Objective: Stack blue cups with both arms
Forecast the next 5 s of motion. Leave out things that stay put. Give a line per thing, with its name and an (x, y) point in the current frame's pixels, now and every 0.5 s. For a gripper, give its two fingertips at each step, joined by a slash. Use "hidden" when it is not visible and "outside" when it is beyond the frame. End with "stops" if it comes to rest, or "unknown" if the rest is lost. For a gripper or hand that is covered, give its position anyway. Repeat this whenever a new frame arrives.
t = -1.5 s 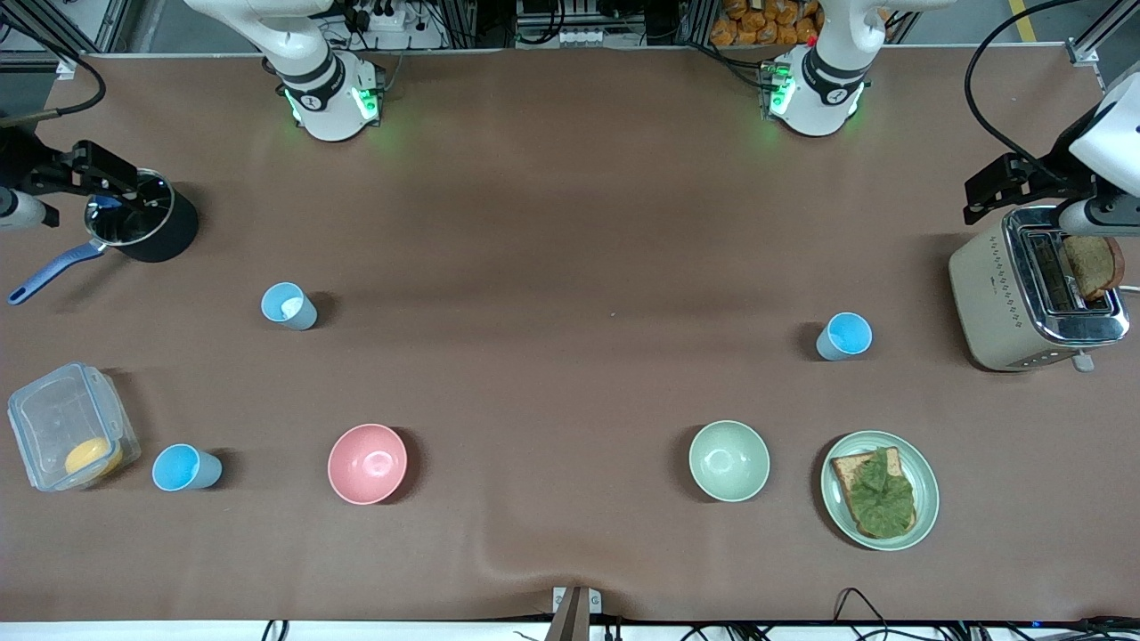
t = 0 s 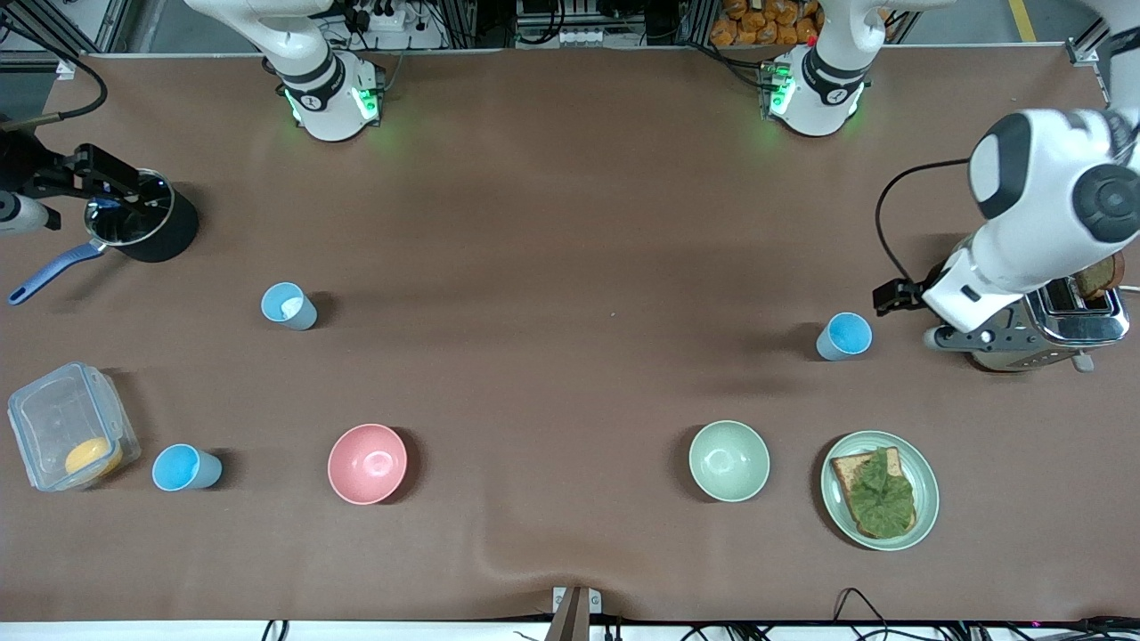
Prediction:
robot's left gripper: (881, 313)/(939, 314) (857, 334)/(909, 335) (848, 344)/(898, 344) (850, 344)/(894, 344) (852, 339)/(891, 339) (861, 337)/(874, 337) (867, 340)/(868, 340) stops
robot's right gripper: (62, 221)/(141, 208) (62, 222)/(141, 208) (62, 222)/(141, 209) (61, 223)/(140, 210) (64, 225)/(142, 211) (61, 225)/(139, 211) (53, 225)/(131, 212) (51, 225)/(130, 213) (62, 249)/(137, 238) (102, 277)/(171, 265) (137, 291)/(198, 280)

